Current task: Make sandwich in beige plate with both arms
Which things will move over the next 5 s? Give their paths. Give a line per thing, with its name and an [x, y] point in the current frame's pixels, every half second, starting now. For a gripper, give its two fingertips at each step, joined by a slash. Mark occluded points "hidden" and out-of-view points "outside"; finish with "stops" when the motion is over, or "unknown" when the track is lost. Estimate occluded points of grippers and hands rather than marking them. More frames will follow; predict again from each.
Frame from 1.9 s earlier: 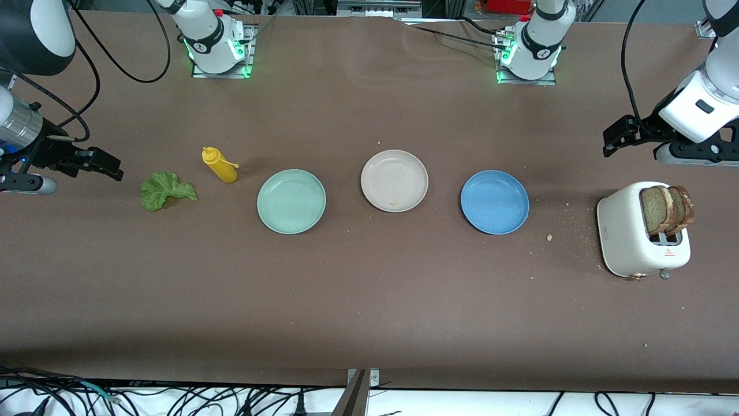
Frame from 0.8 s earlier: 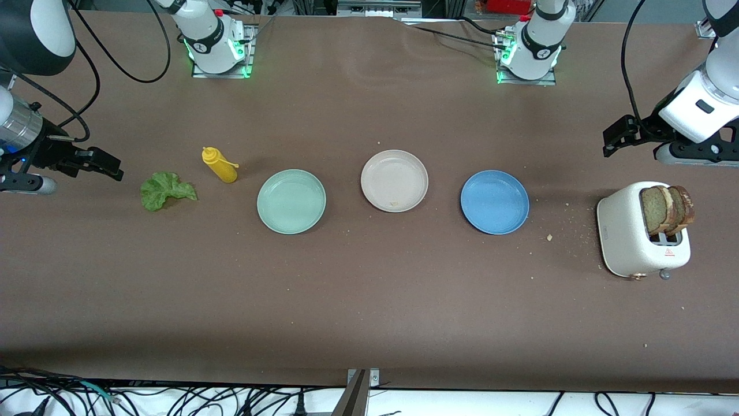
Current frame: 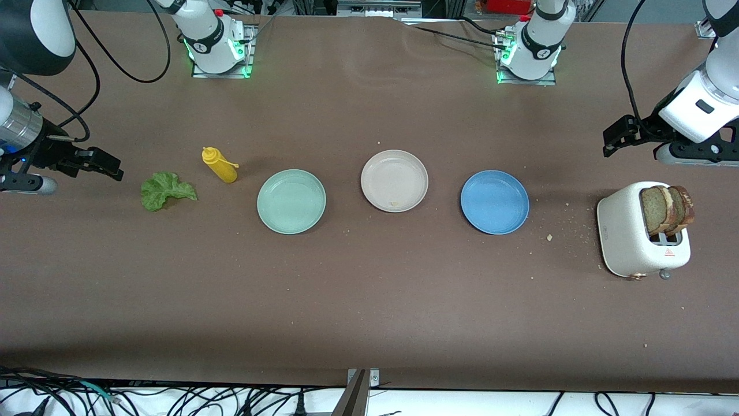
robot's left gripper: [607, 152]/[653, 155] [607, 152]/[653, 155] [607, 152]/[653, 155] [607, 152]/[653, 155] [607, 152]/[653, 155] [608, 158]/[653, 159] [643, 187]/[684, 185] [648, 205]/[687, 204] [643, 206]/[678, 205] [648, 207]/[668, 206] [661, 206]/[666, 206]

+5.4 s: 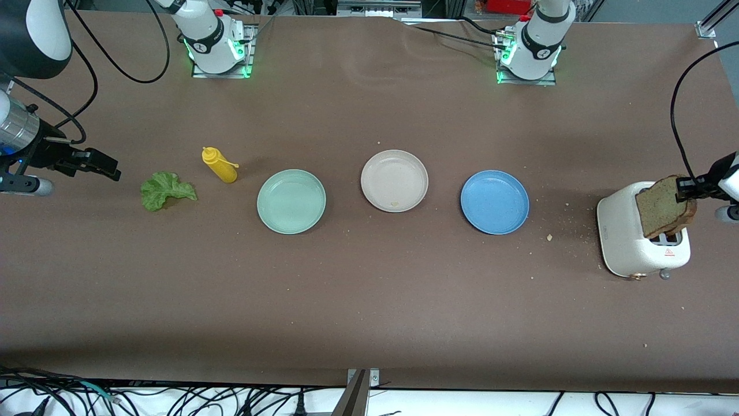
slice of bread: [661, 207] [569, 187] [477, 167] [439, 168] [410, 173] [384, 177] [389, 181] stops
robot's left gripper: [677, 197]/[681, 197] [603, 181]/[606, 181] [488, 166]/[491, 167] [429, 167]/[431, 169] [395, 172]/[397, 174] [395, 177]/[399, 180] [416, 190]/[433, 205] [456, 202]/[477, 224] [521, 200]/[552, 219] [597, 180]/[644, 194] [604, 150]/[652, 153]
robot's right gripper: [76, 173]/[116, 177] [77, 173]/[118, 177] [79, 173]/[119, 177] [80, 173]/[120, 177] [80, 173]/[120, 177] [80, 173]/[120, 177] [80, 174]/[120, 178] [81, 174]/[121, 178] [84, 176]/[124, 177] [103, 186]/[135, 172] [150, 184]/[165, 155]

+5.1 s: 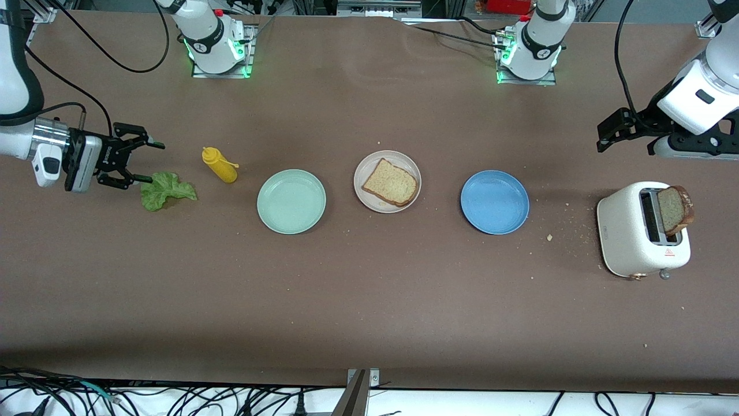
yellow mustard bottle: [219, 164] [219, 164] [219, 164] [219, 164] [219, 164] [221, 171] [234, 184] [262, 194] [298, 189] [318, 177] [324, 171]
robot's right gripper: [153, 178]/[164, 147] [165, 170]/[168, 137] [186, 174]/[187, 143] [203, 177]/[203, 147] [213, 177]/[214, 147] [225, 175]/[226, 161] [234, 191]/[234, 185] [261, 198]/[262, 196] [305, 191]/[306, 189] [317, 181]/[318, 179] [328, 177]/[329, 175]

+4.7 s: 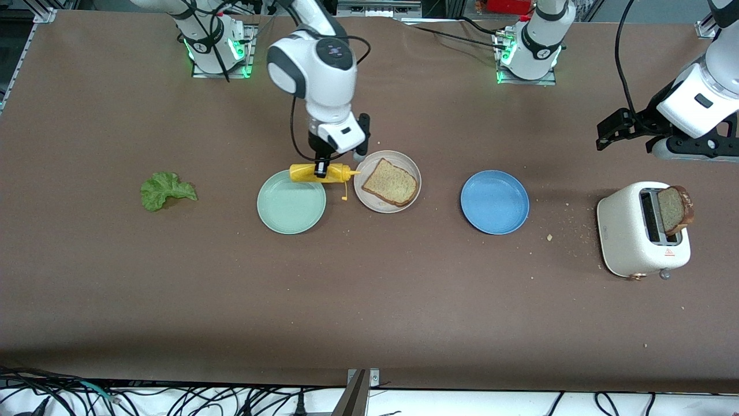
yellow mustard bottle: [321, 172] [326, 170] [334, 164] [337, 168] [313, 177] [269, 181] [225, 178] [207, 156] [210, 153] [214, 151] [217, 149]
robot's right gripper: [320, 177]/[320, 175] [327, 175]/[327, 173] [333, 166]/[333, 164] [336, 172]/[336, 171] [321, 181]/[322, 179] [251, 191]/[252, 189] [222, 181]/[223, 178] [209, 155]/[209, 153] [204, 142]/[204, 139] [219, 148]/[219, 146] [222, 150]/[222, 148]

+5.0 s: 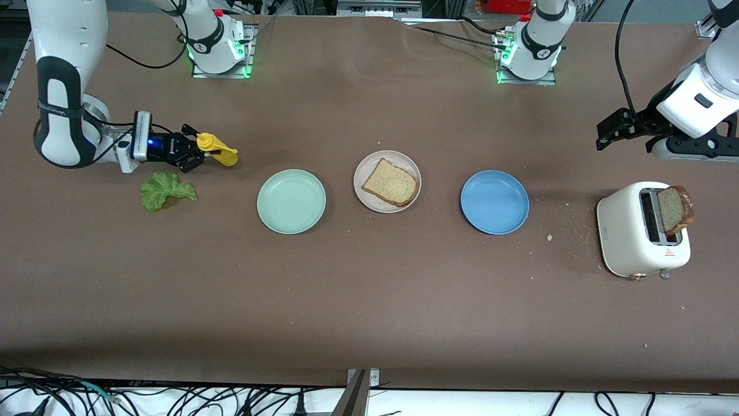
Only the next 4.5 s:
robot's right gripper: [221, 150]/[221, 148] [227, 155]/[227, 153] [211, 155]/[211, 153] [217, 155]/[217, 152] [211, 168]/[212, 145] [184, 178]/[189, 149] [150, 181]/[160, 152] [128, 190]/[152, 173] [141, 187]/[167, 178] [153, 187]/[176, 180]

